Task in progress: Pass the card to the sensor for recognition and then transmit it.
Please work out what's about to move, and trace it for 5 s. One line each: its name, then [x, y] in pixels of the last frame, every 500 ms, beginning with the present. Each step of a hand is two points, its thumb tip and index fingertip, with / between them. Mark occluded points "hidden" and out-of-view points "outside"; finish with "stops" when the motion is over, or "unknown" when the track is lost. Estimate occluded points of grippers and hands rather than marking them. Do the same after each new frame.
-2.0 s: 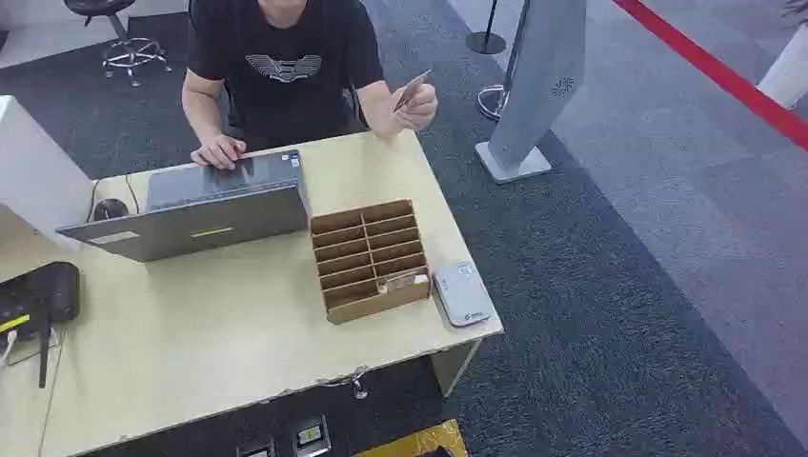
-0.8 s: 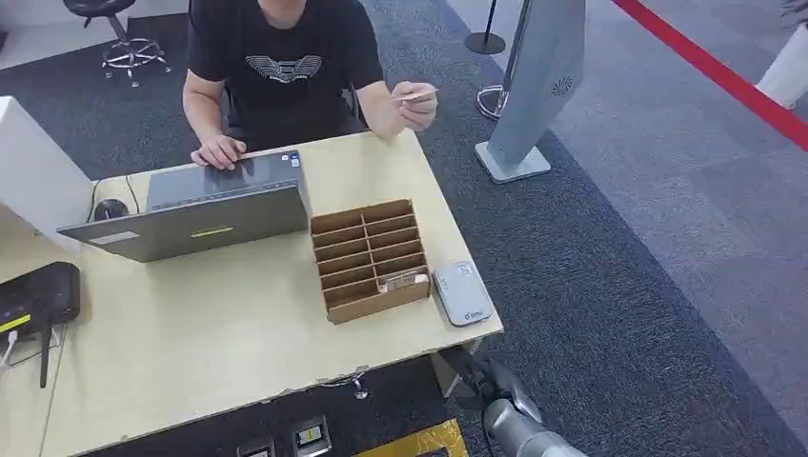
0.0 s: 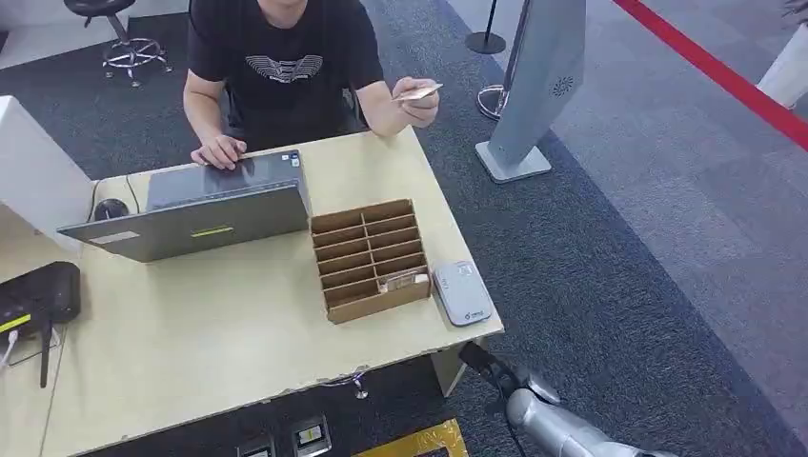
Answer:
gold patterned card: [418, 93] [418, 93] [424, 87] [428, 78] [428, 86] [447, 88] [454, 87] [455, 107] [422, 124] [404, 136] [395, 145]
tan glossy card: [399, 283] [399, 283] [399, 283] [399, 283] [407, 284] stops
brown cardboard organizer: [370, 260] [370, 260] [370, 260] [370, 260] [378, 261] stops
human hand on the left: [244, 149]/[239, 160] [242, 149]/[237, 160] [244, 149]/[239, 160] [244, 149]/[239, 160] [255, 147]/[249, 158] [269, 144]/[263, 156] [261, 145]/[255, 158] stops
human hand on the right: [409, 86]/[408, 101] [408, 86]/[408, 101] [413, 85]/[412, 95] [412, 81]/[418, 88] [416, 85]/[419, 95] [435, 87]/[434, 97] [440, 88]/[440, 98] [444, 104]/[444, 114] [419, 116]/[413, 127] [405, 127]/[400, 138] [393, 135]/[392, 148]
right robot hand: [490, 377]/[505, 362] [511, 438]/[533, 425] [549, 418]/[574, 401] [626, 372]/[664, 355] [639, 297]/[668, 259] [608, 257]/[633, 205] [609, 214]/[658, 149] [531, 217]/[596, 142] [402, 286]/[438, 199] [340, 293]/[354, 205] [313, 283]/[294, 205]

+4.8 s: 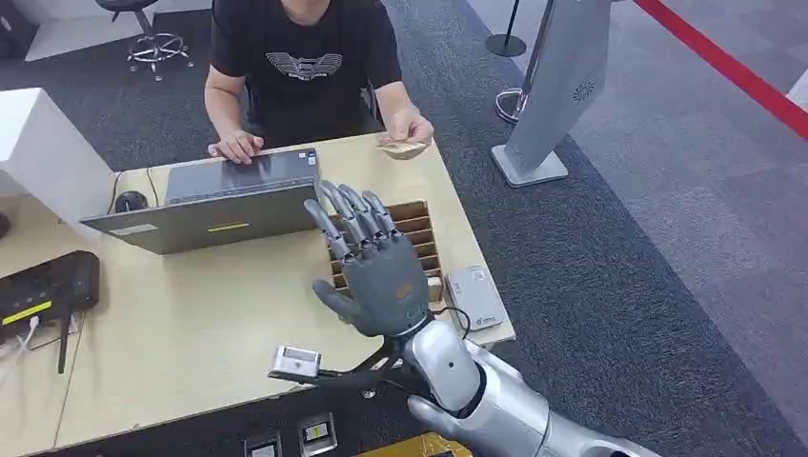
gold patterned card: [401, 146] [385, 143] [371, 167] [374, 173] [365, 215] [375, 222] [386, 228] [395, 232] [439, 233] [483, 233] hidden
human hand on the right: [399, 136]/[399, 149] [385, 133]/[383, 146] [376, 153]/[385, 163] [380, 160]/[389, 169] [359, 188]/[375, 199] [368, 193]/[385, 203] [377, 191]/[393, 199] [384, 163]/[398, 168] [365, 160]/[377, 165] [347, 157]/[356, 163] [337, 156]/[345, 162]
right robot hand: [317, 285]/[308, 202] [307, 280]/[273, 210] [324, 264]/[304, 188] [356, 247]/[350, 175] [369, 252]/[362, 184] [378, 247]/[374, 196] [386, 242]/[384, 207] [390, 237]/[388, 211] [433, 238]/[431, 211] [475, 238]/[475, 211] [487, 252]/[488, 227]

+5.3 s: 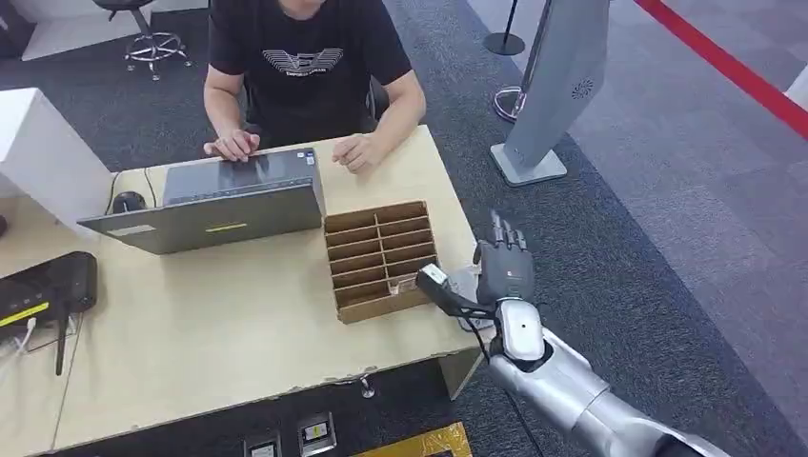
gold patterned card: hidden hidden hidden [476, 288] [480, 262] [483, 236] [456, 203] [420, 184] [387, 157] [362, 140] [357, 160]
human hand on the right: [335, 157]/[343, 162] [332, 158]/[341, 162] [331, 158]/[340, 162] [331, 159]/[340, 163] [332, 160]/[341, 163] [334, 160]/[343, 164] [349, 149]/[362, 157] [367, 155]/[384, 176] [366, 146]/[377, 166] [363, 133]/[367, 144] [363, 152]/[369, 162]
right robot hand: [478, 266]/[480, 245] [477, 271]/[478, 250] [471, 280]/[473, 260] [465, 295]/[467, 274] [470, 269]/[473, 244] [476, 243]/[479, 215] [449, 213]/[444, 185] [414, 195]/[403, 172] [392, 196]/[392, 155] [377, 211]/[389, 145] [372, 258]/[370, 182]

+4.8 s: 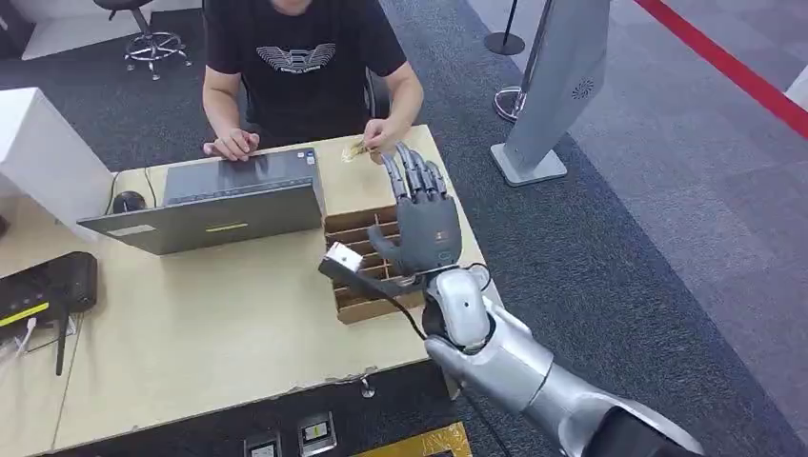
gold patterned card: [357, 150] [357, 175] [348, 173] [350, 168] [355, 153] [357, 151] [353, 159] stops
human hand on the right: [367, 140]/[371, 150] [357, 169]/[366, 179] [341, 164]/[347, 172] [330, 145]/[346, 173] [339, 142]/[348, 155] [344, 144]/[351, 153] [343, 153]/[355, 160] [338, 155]/[353, 160] [337, 155]/[352, 160] stops
right robot hand: [372, 228]/[385, 155] [372, 302]/[347, 221] [346, 342]/[302, 263] [340, 317]/[311, 232] [368, 317]/[353, 236] [384, 317]/[378, 242] [393, 316]/[390, 244] [401, 314]/[400, 245] [404, 313]/[403, 245] [411, 309]/[411, 255] [413, 307]/[414, 262]

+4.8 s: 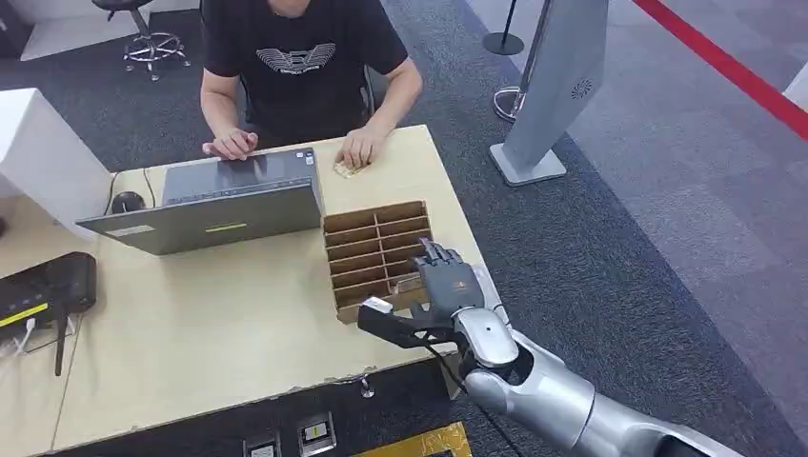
tan glossy card: [412, 284] [412, 284] [412, 284] [412, 284] [414, 285] [418, 289] [421, 292] [426, 268] [427, 231] [402, 197] [373, 151]
brown cardboard organizer: [384, 261] [384, 261] [384, 261] [384, 261] [384, 261] [383, 269] [383, 276] stops
human hand on the right: [338, 159]/[350, 165] [338, 157]/[349, 165] [337, 155]/[348, 165] [337, 155]/[348, 165] [337, 155]/[348, 165] [337, 155]/[348, 165] [338, 155]/[348, 165] [341, 154]/[349, 163] [344, 149]/[350, 159] [347, 130]/[354, 143] [343, 117]/[357, 131]
right robot hand: [415, 307]/[417, 261] [409, 306]/[411, 264] [403, 306]/[405, 266] [400, 304]/[395, 275] [401, 299]/[399, 278] [410, 300]/[405, 281] [415, 300]/[410, 282] [422, 273]/[416, 257] [428, 232]/[419, 219] [411, 201]/[398, 187] [383, 155]/[369, 141]

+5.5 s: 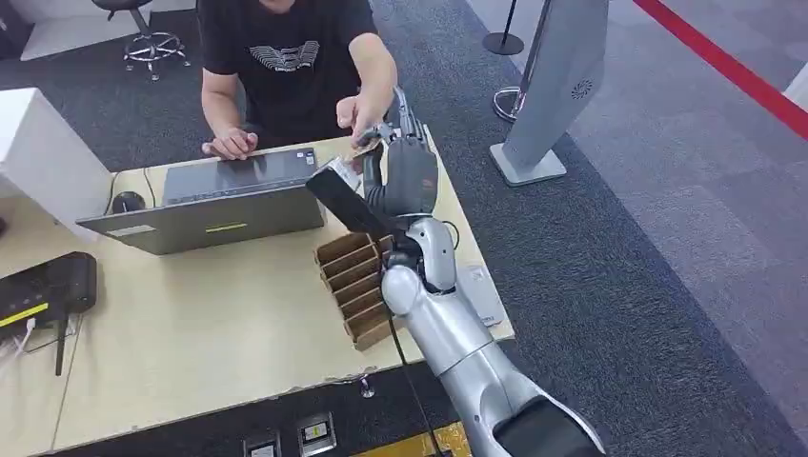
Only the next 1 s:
tan glossy card: [362, 149] [348, 120] [383, 148]
human hand on the right: [343, 122]/[356, 143] [350, 109]/[353, 124] [369, 136]/[372, 149]
right robot hand: [370, 157]/[359, 141] [367, 203]/[386, 119] [432, 215]/[458, 136]

